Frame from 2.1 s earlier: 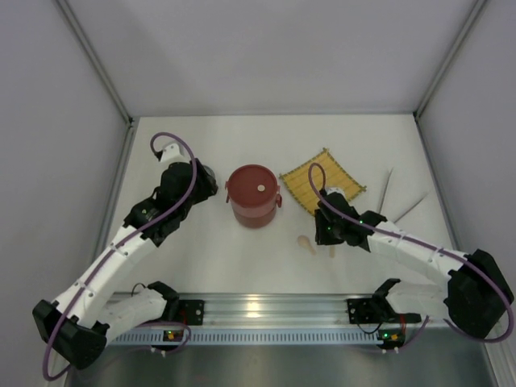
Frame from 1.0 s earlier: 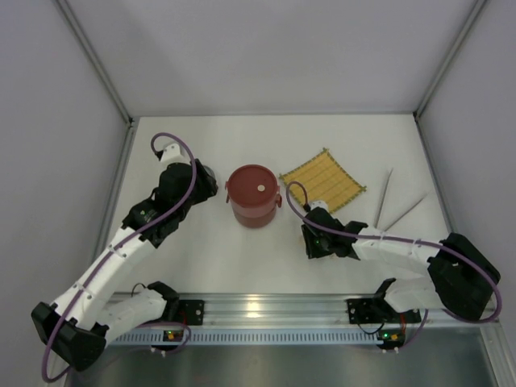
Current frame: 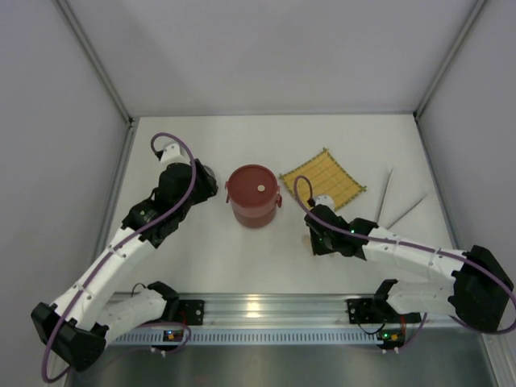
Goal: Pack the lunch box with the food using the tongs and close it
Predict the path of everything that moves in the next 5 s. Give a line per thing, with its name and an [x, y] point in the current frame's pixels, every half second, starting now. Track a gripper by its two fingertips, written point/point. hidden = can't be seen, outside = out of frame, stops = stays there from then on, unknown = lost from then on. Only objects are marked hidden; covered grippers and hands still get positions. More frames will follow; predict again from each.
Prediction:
small beige spoon: [310, 244] hidden hidden hidden hidden [306, 213] [293, 188] [259, 170] [247, 180] [246, 184] [246, 185]
robot's right gripper: [314, 246]/[314, 246] [313, 250]/[318, 249] [310, 254]/[317, 252] [308, 253]/[313, 252] [311, 253]/[313, 252] [312, 241]/[315, 241] [298, 198]/[301, 197] [262, 178]/[265, 177] [247, 188]/[251, 186] [255, 183]/[263, 180] [324, 241]/[333, 241]

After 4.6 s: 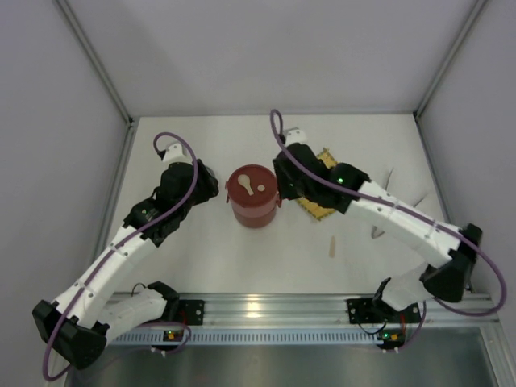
flat beige utensil handle: [332, 247] hidden hidden [332, 247] [329, 243] [326, 230] [282, 212] [290, 213] [298, 214] stops
robot's right gripper: [279, 187]/[288, 185] [331, 250]/[339, 250] [327, 248]/[336, 249] [328, 243]/[334, 244] [331, 246]/[333, 246] [329, 230]/[331, 230] [294, 175]/[295, 176] [292, 175]/[296, 175] [302, 216]/[305, 216] [301, 212]/[304, 212] [303, 200]/[306, 200]

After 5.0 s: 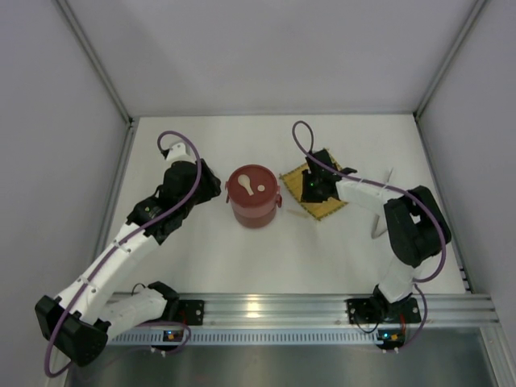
flat beige utensil handle: [298, 214] [298, 214] [299, 215] [297, 222] [297, 222] hidden hidden hidden [306, 226] [306, 212] hidden
robot's right gripper: [302, 200]/[305, 200] [292, 206]/[298, 206] [290, 211]/[296, 210] [292, 213]/[299, 212] [290, 222]/[296, 221] [292, 223]/[296, 222] [293, 226]/[297, 225] [299, 229]/[301, 229] [307, 225]/[310, 224] [300, 194]/[303, 194] [283, 172]/[285, 171]

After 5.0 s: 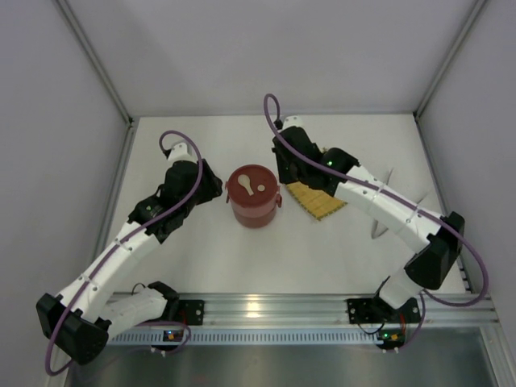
transparent gray lid with red clasps: hidden hidden hidden hidden [196, 181] [196, 181] [196, 181] [196, 181] [196, 181] [195, 161] [205, 134]
robot's left gripper: [206, 186]/[220, 181] [206, 186]/[220, 181] [205, 186]/[219, 181] [205, 186]/[219, 181] [189, 170]/[204, 162] [187, 177]/[197, 168] [185, 181]/[195, 171] [188, 182]/[198, 172] [193, 180]/[198, 175] [189, 166]/[194, 160] [196, 132]/[201, 125]
robot's right gripper: [281, 172]/[284, 171] [262, 178]/[265, 177] [253, 181]/[256, 180] [250, 182]/[258, 179] [273, 168]/[283, 166] [306, 170]/[316, 168] [303, 173]/[312, 171] stops

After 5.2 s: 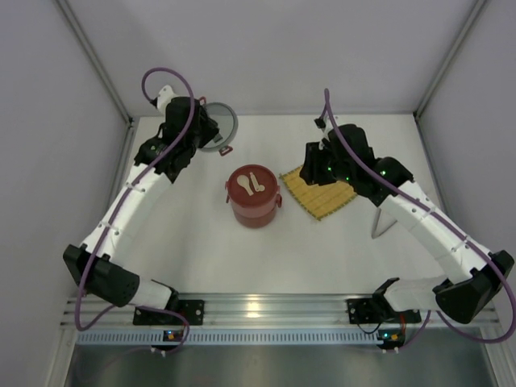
transparent gray lid with red clasps: [214, 127] [223, 154] [240, 165] [253, 163] [244, 154] [237, 146] [242, 158] [251, 178] [252, 183] stops
robot's left gripper: [207, 129]/[214, 123] [216, 155]/[223, 150] [235, 173]/[241, 167] [247, 168]/[253, 160] [237, 157]/[242, 149] [225, 149]/[231, 140] [250, 167]/[255, 159] [252, 183]/[256, 176] [251, 182]/[255, 175] [251, 182]/[256, 174] [251, 186]/[260, 169]
robot's right gripper: [301, 173]/[311, 171] [297, 169]/[306, 168] [288, 166]/[297, 165] [295, 159]/[305, 158] [297, 158]/[307, 157] [302, 155]/[311, 155] [314, 153]/[324, 154] [329, 153]/[339, 154] [329, 155]/[340, 156] stops

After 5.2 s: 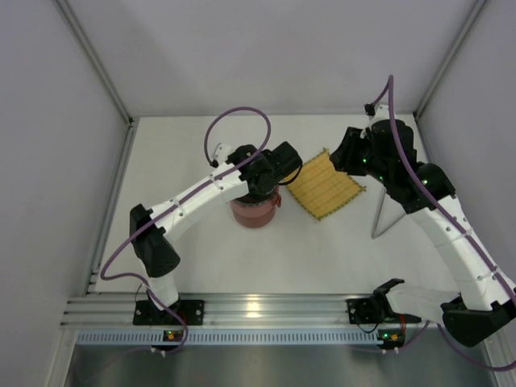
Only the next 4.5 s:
robot's left gripper: [253, 187]/[264, 167] [244, 173]/[257, 148] [200, 120]/[235, 106] [175, 136]/[209, 128] [140, 124]/[173, 108] [147, 123]/[180, 108] [148, 123]/[181, 109] stops
robot's right gripper: [332, 156]/[343, 157] [331, 155]/[342, 156] [307, 143]/[318, 141] [257, 153]/[266, 146] [249, 168]/[257, 158] [242, 183]/[250, 172] [247, 183]/[253, 172] [250, 181]/[253, 176] stops

